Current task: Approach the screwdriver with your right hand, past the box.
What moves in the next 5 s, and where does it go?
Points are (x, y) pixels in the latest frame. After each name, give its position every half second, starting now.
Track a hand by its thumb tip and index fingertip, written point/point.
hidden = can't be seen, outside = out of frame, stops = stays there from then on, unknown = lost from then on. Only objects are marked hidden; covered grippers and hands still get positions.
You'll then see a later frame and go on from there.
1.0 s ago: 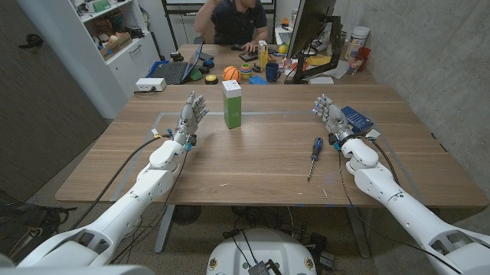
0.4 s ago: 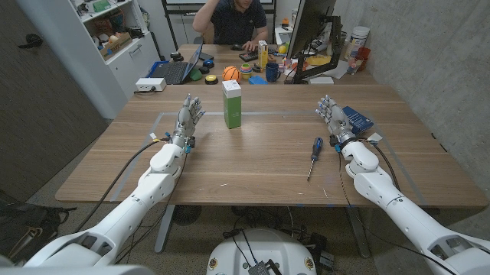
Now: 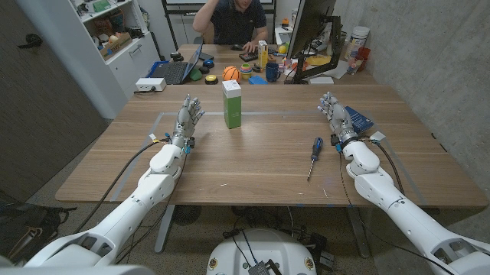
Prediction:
right robot hand: (328, 92)/(324, 95) (333, 86)/(328, 87) (335, 79)/(333, 76) (329, 77)/(333, 70) (318, 80)/(329, 66) (308, 87)/(322, 67) (300, 96)/(314, 72) (298, 102)/(309, 79) (298, 108)/(308, 86) (298, 113)/(307, 94) (297, 118)/(307, 101)

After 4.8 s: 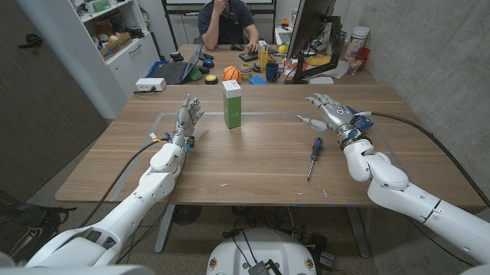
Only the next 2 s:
right robot hand: (297, 116)/(306, 98) (297, 121)/(307, 105) (298, 128)/(306, 112) (300, 131)/(306, 116) (301, 133)/(306, 120)

